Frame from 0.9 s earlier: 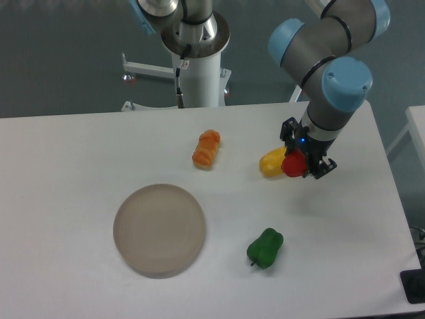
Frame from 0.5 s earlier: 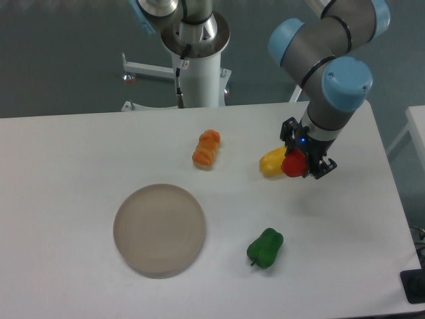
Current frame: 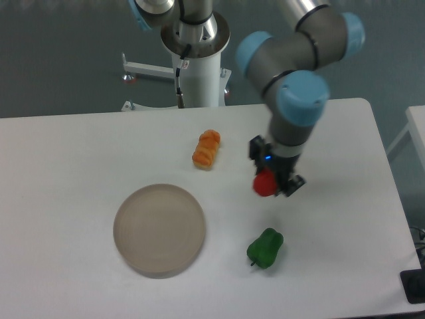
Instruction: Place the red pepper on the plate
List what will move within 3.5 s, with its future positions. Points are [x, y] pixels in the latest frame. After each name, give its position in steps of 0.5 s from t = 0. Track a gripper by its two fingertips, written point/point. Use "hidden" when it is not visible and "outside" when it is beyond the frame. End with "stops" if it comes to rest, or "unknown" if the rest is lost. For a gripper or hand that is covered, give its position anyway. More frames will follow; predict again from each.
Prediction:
red bell pepper: [267, 183] [203, 202] [167, 217] stops
gripper: [273, 192]/[262, 181] [208, 206]/[198, 195] [176, 222]/[166, 210] [175, 233]/[153, 206] [224, 228]/[200, 202] [271, 205]/[248, 177] [303, 185]/[283, 155] [314, 177]/[292, 148]

